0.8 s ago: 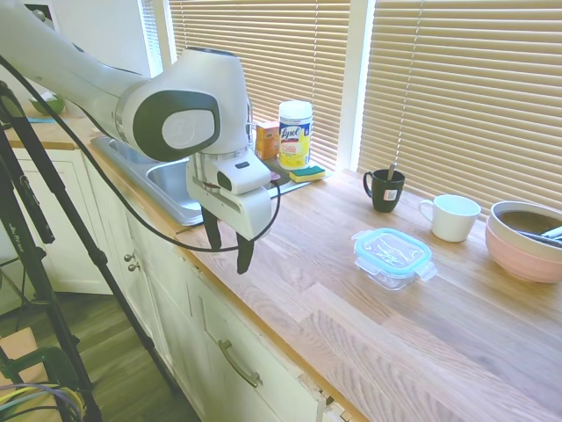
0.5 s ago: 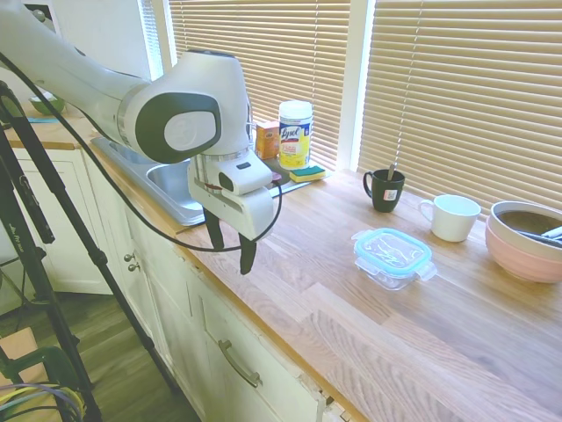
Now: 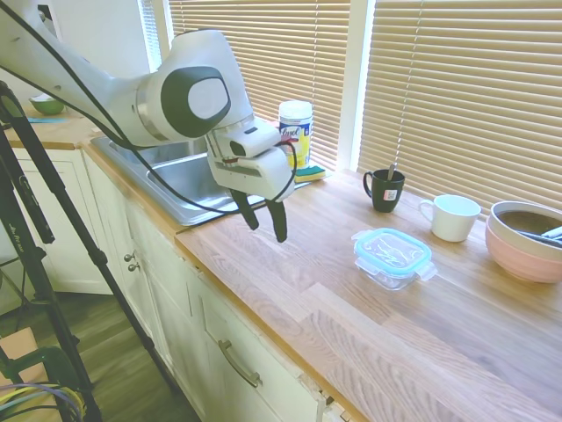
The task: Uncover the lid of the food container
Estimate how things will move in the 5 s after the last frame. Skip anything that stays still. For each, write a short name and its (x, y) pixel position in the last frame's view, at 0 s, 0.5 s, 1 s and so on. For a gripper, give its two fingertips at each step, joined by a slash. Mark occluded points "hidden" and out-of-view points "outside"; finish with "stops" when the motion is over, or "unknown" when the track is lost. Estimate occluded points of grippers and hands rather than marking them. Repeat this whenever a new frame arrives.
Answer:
clear lid with blue rim: (393, 251) (393, 251) (393, 251) (393, 251) (393, 251) (393, 251) (393, 251) (395, 251) (401, 249) (409, 239) (410, 218)
gripper: (283, 236)/(258, 226) (326, 214)/(302, 216) (353, 217)/(332, 228) (371, 218)/(352, 234) (377, 222)/(359, 240) (374, 222)/(356, 243) (370, 226)/(356, 244) (364, 226)/(357, 237) (364, 229)/(363, 231) (374, 208)/(374, 208) (408, 196)/(408, 196)

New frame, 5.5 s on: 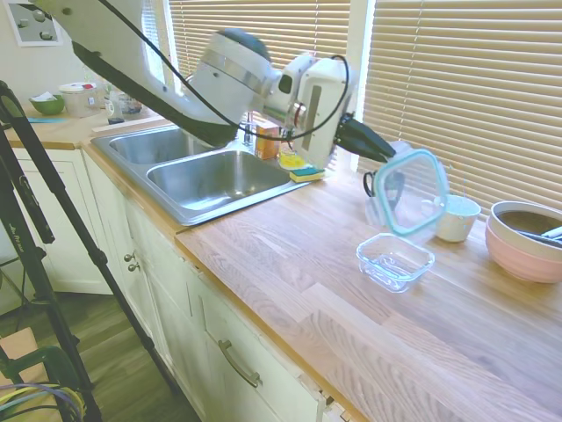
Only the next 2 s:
clear lid with blue rim: (410, 193) (338, 174) (304, 193) (284, 221) (278, 247)
gripper: (392, 155)/(392, 155) (321, 139)/(321, 139) (301, 165)/(301, 165) (294, 200)/(294, 200) (287, 254)/(287, 254)

